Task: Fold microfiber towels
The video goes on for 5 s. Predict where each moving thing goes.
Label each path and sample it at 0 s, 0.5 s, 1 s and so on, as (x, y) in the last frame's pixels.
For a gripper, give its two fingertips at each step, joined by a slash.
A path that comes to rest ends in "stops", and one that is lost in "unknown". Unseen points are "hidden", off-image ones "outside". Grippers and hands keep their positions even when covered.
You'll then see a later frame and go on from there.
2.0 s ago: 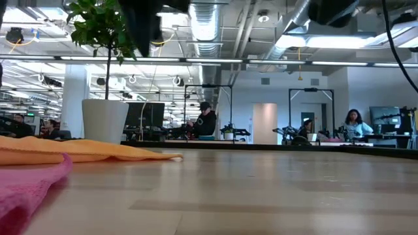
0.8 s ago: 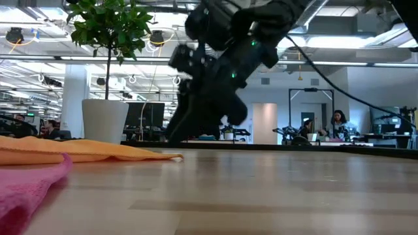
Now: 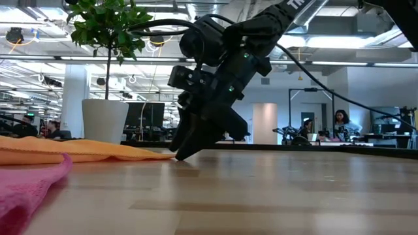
orange microfiber towel: (72, 151) (72, 151) (90, 150) (109, 150) (115, 148) (117, 147) (119, 146) (111, 139) (113, 135) (132, 121) (177, 98)
robot's left gripper: (73, 4)/(73, 4) (72, 4)/(72, 4) (73, 5)/(73, 5) (73, 14)/(75, 8) (61, 70)/(50, 61) (64, 119)/(46, 118) (59, 143)/(39, 144) (18, 140)/outside outside (20, 80)/(20, 80) (119, 37)/(119, 37)
robot's right gripper: (184, 169)/(176, 158) (183, 165)/(183, 164) (220, 132)/(220, 132) (239, 124)/(239, 124) (239, 124)/(239, 124) (236, 123)/(236, 123) (236, 123)/(235, 123) (237, 123)/(237, 124) (240, 124)/(240, 124) (261, 112)/(261, 112) (266, 68)/(266, 68)

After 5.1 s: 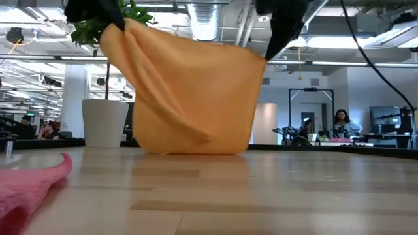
orange microfiber towel: (189, 91) (196, 91) (215, 86) (208, 98) (189, 104) (174, 114) (171, 128) (180, 133) (187, 137) (185, 151) (185, 151)
robot's left gripper: (125, 31)/(125, 31) (153, 35)/(153, 35) (165, 37)/(165, 37) (145, 42)/(145, 42) (108, 47)/(108, 47) (84, 63)/(84, 63) (101, 94)/(101, 94) (112, 115)/(112, 115) (124, 118)/(124, 118) (127, 118)/(128, 119) (117, 119)/(116, 119)
robot's right gripper: (268, 59)/(268, 59) (274, 47)/(274, 47) (282, 42)/(282, 42) (302, 66)/(302, 66) (312, 79)/(312, 79) (310, 105)/(310, 105) (278, 106)/(278, 106) (273, 109)/(273, 109) (271, 110)/(272, 110) (270, 111)/(272, 110) (277, 107)/(279, 112)

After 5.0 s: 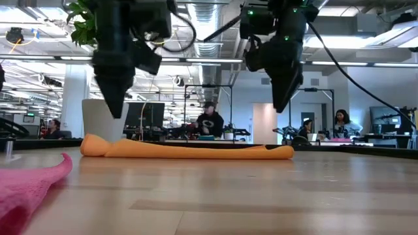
orange microfiber towel: (185, 151) (185, 151) (185, 151) (185, 151) (184, 148) (183, 141) (223, 140) (247, 138) (262, 137) (266, 137) (268, 139)
robot's left gripper: (117, 119)/(116, 119) (98, 128)/(88, 131) (95, 145)/(87, 151) (87, 153)/(79, 160) (84, 149)/(84, 149) (162, 109)/(162, 109) (228, 104)/(228, 104) (257, 111)/(257, 111) (275, 96)/(275, 96) (268, 113)/(268, 113) (266, 91)/(266, 91)
robot's right gripper: (277, 107)/(279, 112) (283, 99)/(280, 106) (284, 98)/(281, 105) (279, 97)/(276, 104) (293, 98)/(291, 104) (291, 79)/(289, 85) (298, 66)/(297, 71) (311, 45)/(309, 52) (319, 36)/(317, 44) stops

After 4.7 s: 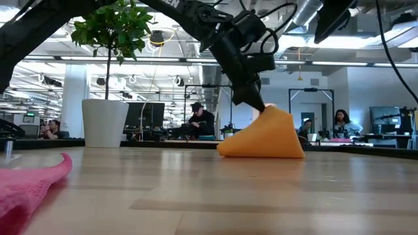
orange microfiber towel: (266, 138) (269, 140) (271, 141) (269, 148) (268, 148) (269, 148) (269, 148) (270, 148) (274, 149) (276, 149) (286, 149)
robot's left gripper: (265, 109)/(265, 109) (264, 94)/(264, 94) (270, 113)/(270, 113) (271, 109)/(272, 113) (250, 90)/(251, 89) (223, 31)/(225, 28) outside outside stops
robot's right gripper: (318, 36)/(316, 44) (318, 36)/(316, 44) (316, 35)/(315, 44) (315, 35)/(314, 43) (334, 45)/(327, 52) (320, 78)/(307, 80) (303, 133)/(290, 129) (301, 160)/(290, 154) (301, 152)/(294, 145) (303, 162)/(297, 154) (304, 159)/(303, 159)

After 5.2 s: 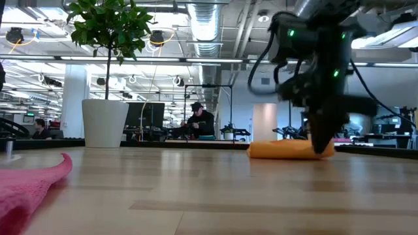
orange microfiber towel: (291, 149) (358, 129) (399, 124) (414, 123) hidden hidden hidden hidden hidden hidden hidden
robot's left gripper: outside outside outside outside outside outside outside outside outside outside (3, 132)/outside
robot's right gripper: (318, 152)/(317, 152) (394, 98)/(393, 98) outside outside outside outside outside outside outside outside outside

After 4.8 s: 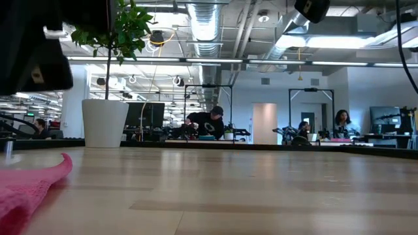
pink microfiber towel: (20, 191) (20, 191) (20, 191) (41, 193) (93, 177) (114, 170) stops
robot's left gripper: (5, 88)/outside (20, 145)/(11, 139) (38, 163)/(26, 159) (74, 184)/(67, 183) (164, 164)/(164, 164) (186, 122)/(188, 120) (112, 78)/(115, 74) (43, 72)/(49, 69) (9, 73)/(17, 70) (10, 73)/(18, 71) (15, 72)/(21, 69)
robot's right gripper: outside outside outside outside outside outside (246, 11)/(242, 27) (198, 83)/(199, 92) (173, 125)/(177, 129) (178, 140)/(182, 143) (182, 156)/(185, 157)

